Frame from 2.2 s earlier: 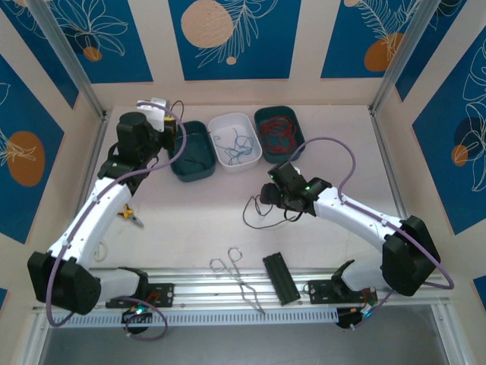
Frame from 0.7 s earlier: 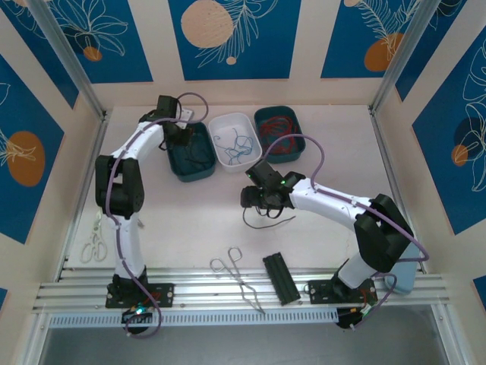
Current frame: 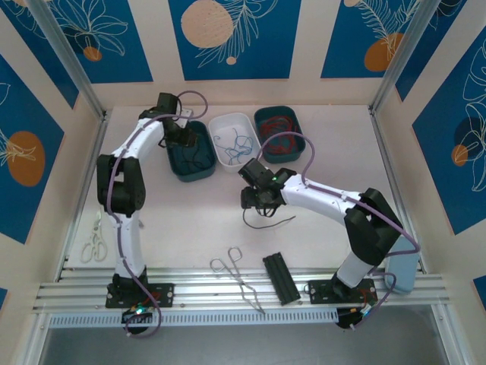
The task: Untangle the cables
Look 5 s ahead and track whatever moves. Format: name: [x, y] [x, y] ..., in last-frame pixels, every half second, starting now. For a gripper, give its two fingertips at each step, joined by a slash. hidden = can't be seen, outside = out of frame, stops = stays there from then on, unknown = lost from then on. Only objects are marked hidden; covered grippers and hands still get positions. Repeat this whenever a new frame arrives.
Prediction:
black cable: [261, 212] [261, 212] [257, 206] [245, 186] [236, 186] [231, 182] [228, 171] [223, 158] [203, 138] [189, 123] [188, 123]
robot's left gripper: [181, 140]/[191, 142] [167, 134]/[189, 136] [171, 157]/[194, 157] [208, 181]/[227, 187] [217, 177]/[229, 179] [223, 176]/[224, 176] [220, 161]/[220, 161] [213, 156]/[214, 156] [192, 131]/[192, 131] [179, 115]/[180, 115] [181, 118]/[182, 118]
robot's right gripper: [249, 202]/[265, 201] [250, 205]/[263, 203] [253, 194]/[253, 194] [247, 176]/[248, 176] [239, 177]/[239, 177] [239, 178]/[240, 178] [249, 181]/[254, 182] [249, 179]/[264, 181] [256, 180]/[281, 184] [264, 179]/[291, 184] [270, 179]/[297, 185]

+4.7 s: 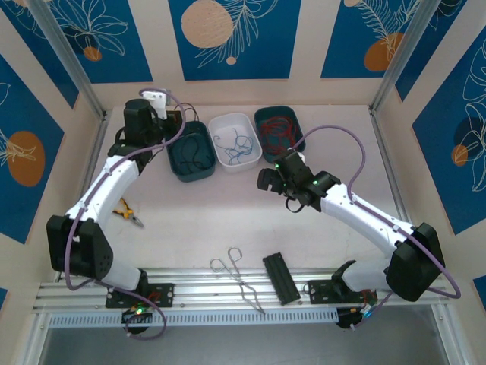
black cable: [187, 119] [189, 125] [189, 131] [190, 140] [190, 148] stops
robot's left gripper: [178, 113]/[179, 113] [183, 120]/[183, 120] [186, 128]/[186, 128] [189, 143]/[190, 143] [186, 142]/[187, 142] [180, 146]/[188, 145] [170, 136]/[191, 133] [157, 130]/[184, 126] [131, 160]/[161, 155] [121, 188]/[151, 181] [124, 188]/[152, 180]
robot's right gripper: [266, 179]/[293, 185] [271, 179]/[298, 186] [273, 179]/[300, 186] [273, 179]/[300, 187] [273, 182]/[300, 190] [273, 183]/[300, 191] [274, 182]/[301, 190] [282, 175]/[309, 184] [307, 173]/[335, 183] [318, 178]/[348, 186] [324, 179]/[353, 185]

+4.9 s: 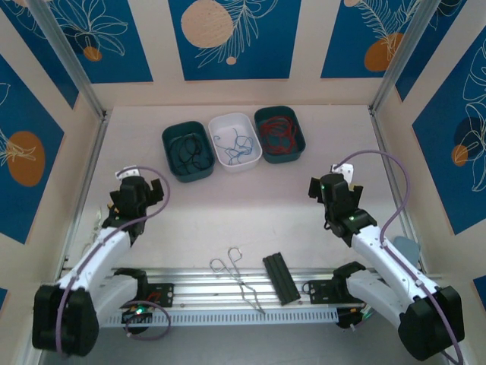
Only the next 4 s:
robot's left gripper: [123, 191]/[151, 183] [128, 179]/[154, 173] [136, 170]/[162, 167] [148, 170]/[172, 172] [147, 179]/[172, 181] [144, 176]/[169, 177] [146, 174]/[171, 176] stops
robot's right gripper: [321, 180]/[351, 186] [333, 175]/[361, 183] [333, 172]/[362, 179] [331, 176]/[359, 183] [325, 174]/[353, 179] [319, 174]/[344, 177] [308, 171]/[331, 169] [307, 170]/[331, 170] [314, 168]/[339, 170]

